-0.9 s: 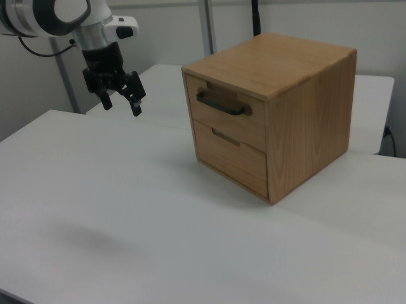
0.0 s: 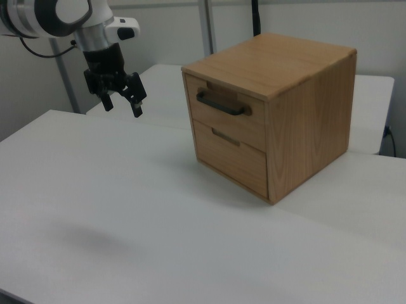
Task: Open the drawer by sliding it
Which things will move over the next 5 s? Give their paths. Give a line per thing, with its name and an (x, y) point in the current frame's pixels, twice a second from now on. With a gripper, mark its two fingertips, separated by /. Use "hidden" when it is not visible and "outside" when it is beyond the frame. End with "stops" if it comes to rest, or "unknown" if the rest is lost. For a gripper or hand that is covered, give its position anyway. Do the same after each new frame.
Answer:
wooden drawer with black handle: (257, 94) (257, 94) (257, 94) (257, 94) (257, 94) (257, 94) (257, 94) (257, 94) (239, 104) (216, 117) (192, 130)
gripper: (139, 116)/(112, 110) (140, 116)/(114, 110) (150, 105)/(142, 87) (181, 99)/(191, 70) (202, 107)/(209, 95) (206, 110)/(213, 97) (216, 118)/(223, 106) (222, 112)/(225, 107) (207, 120)/(210, 115) (176, 136)/(179, 132) (142, 154)/(145, 149)

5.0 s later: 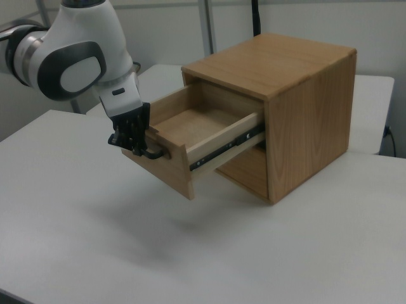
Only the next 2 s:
gripper: (141, 154)/(144, 149) (117, 144)/(125, 126) (102, 126)/(100, 104) (133, 121)/(115, 109) (146, 118)/(119, 111)

